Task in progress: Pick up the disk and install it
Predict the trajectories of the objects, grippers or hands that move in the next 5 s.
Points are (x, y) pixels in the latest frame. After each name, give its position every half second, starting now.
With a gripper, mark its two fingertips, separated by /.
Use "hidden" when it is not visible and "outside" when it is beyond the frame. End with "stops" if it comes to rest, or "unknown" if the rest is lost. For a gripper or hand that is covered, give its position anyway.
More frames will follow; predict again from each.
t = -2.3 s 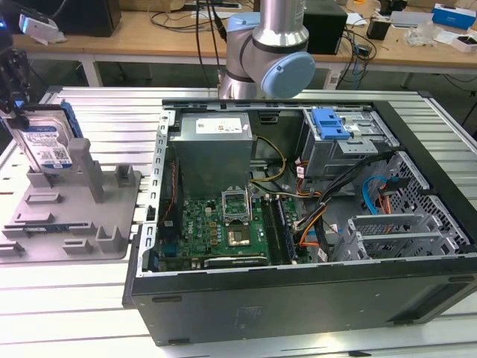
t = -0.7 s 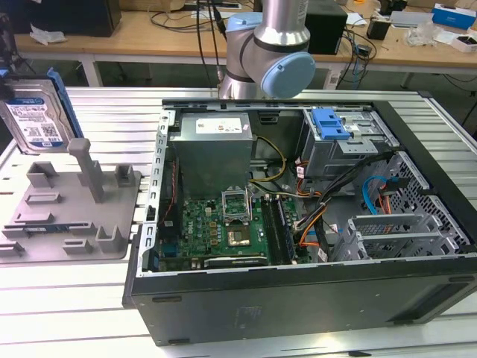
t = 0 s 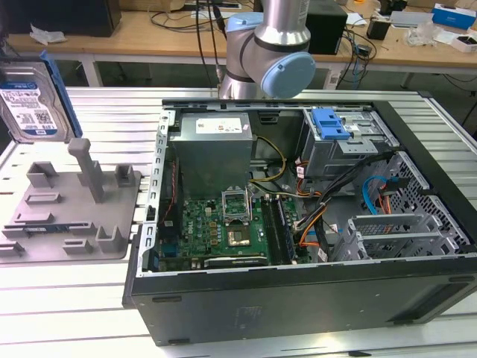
hard disk in blue caddy: (29, 101) (25, 94) (22, 86) (20, 81) (18, 75) (15, 69) (14, 64) (19, 65) (24, 66) (29, 67) (33, 68)
gripper: (2, 74)/outside outside outside outside outside outside outside outside outside outside (5, 37)/outside

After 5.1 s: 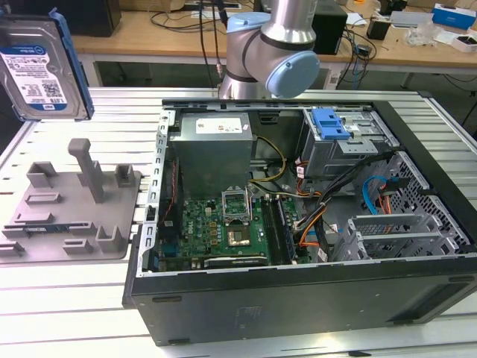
hard disk in blue caddy: (34, 69) (48, 70) (62, 72) (76, 73) (92, 75) (107, 74) (119, 73) (130, 72) (148, 78) (164, 82) (182, 86)
gripper: (7, 37)/outside (20, 38)/(10, 46) (36, 40)/(27, 48) (54, 41)/(46, 49) (68, 43)/(60, 51) (85, 43)/(78, 51) (93, 38)/(86, 46) (107, 39)/(102, 47) (124, 43)/(119, 52) (140, 48)/(137, 57) (163, 53)/(160, 63)

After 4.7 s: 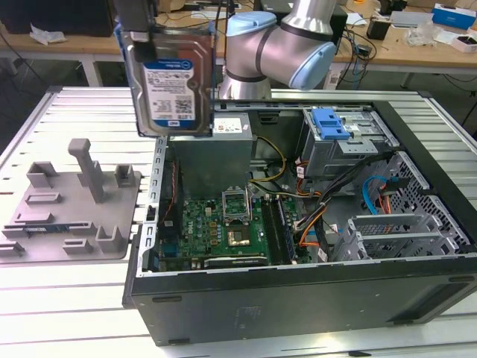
hard disk in blue caddy: (170, 84) (190, 88) (218, 97) (234, 106) (243, 114) (267, 126) (289, 137) (307, 145) (309, 147) stops
gripper: (148, 50)/(144, 59) (171, 55)/(169, 65) (193, 61)/(192, 71) (208, 70)/(208, 81) (221, 79)/(221, 92) (244, 91)/(246, 105) (267, 101)/(270, 116) (285, 109)/(290, 125) stops

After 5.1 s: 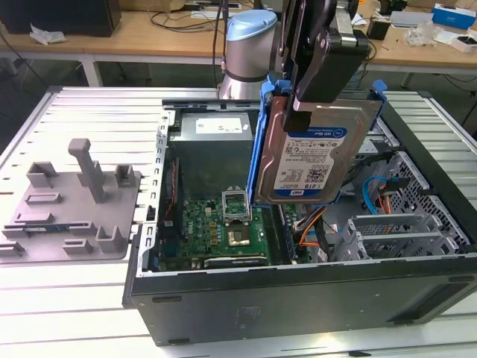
hard disk in blue caddy: (310, 148) (311, 149) (313, 150) (314, 151) (315, 152) (318, 153) (325, 153) (337, 154) (348, 157) (362, 160) (379, 162)
gripper: (285, 110)/(290, 126) (285, 111)/(291, 127) (287, 111)/(293, 127) (288, 112)/(293, 130) (290, 114)/(296, 132) (292, 116)/(299, 133) (303, 117)/(310, 134) (315, 117)/(323, 135) (324, 120)/(333, 137) (342, 124)/(352, 142) (360, 126)/(371, 144)

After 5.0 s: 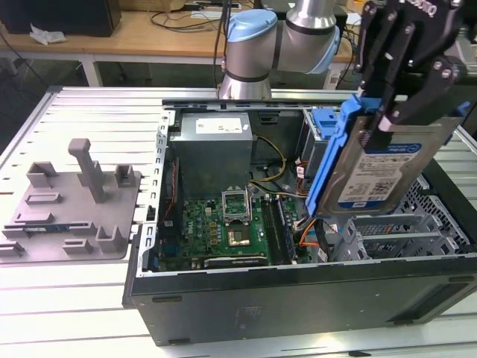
hard disk in blue caddy: (379, 162) (396, 163) (413, 164) (431, 165) (434, 166) (438, 167) (440, 167) (440, 169) (440, 169) stops
gripper: (360, 126)/(371, 144) (379, 127)/(391, 145) (400, 129)/(414, 146) (415, 130)/(429, 148) (425, 131)/(440, 149) (426, 132)/(441, 150) (425, 133)/(440, 150) (425, 134)/(440, 152) (424, 134)/(439, 152) stops

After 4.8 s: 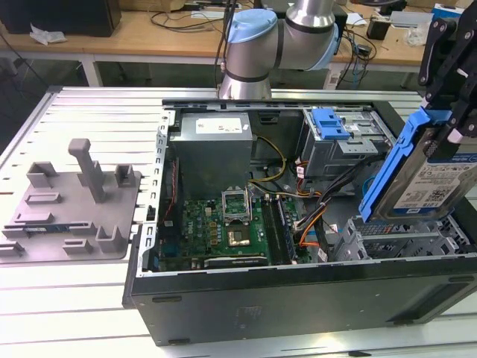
hard disk in blue caddy: (438, 171) (437, 172) (436, 174) (435, 175) (434, 176) (433, 178) (432, 179) (431, 181) (430, 182) (426, 188) (423, 192)
gripper: (423, 136)/(437, 154) (422, 138)/(435, 155) (421, 139)/(434, 157) (419, 141)/(432, 159) (418, 142)/(431, 160) (417, 144)/(430, 162) (416, 146)/(430, 164) (415, 148)/(428, 166) (414, 150)/(427, 168) (413, 152)/(426, 170) (408, 161)/(420, 179)

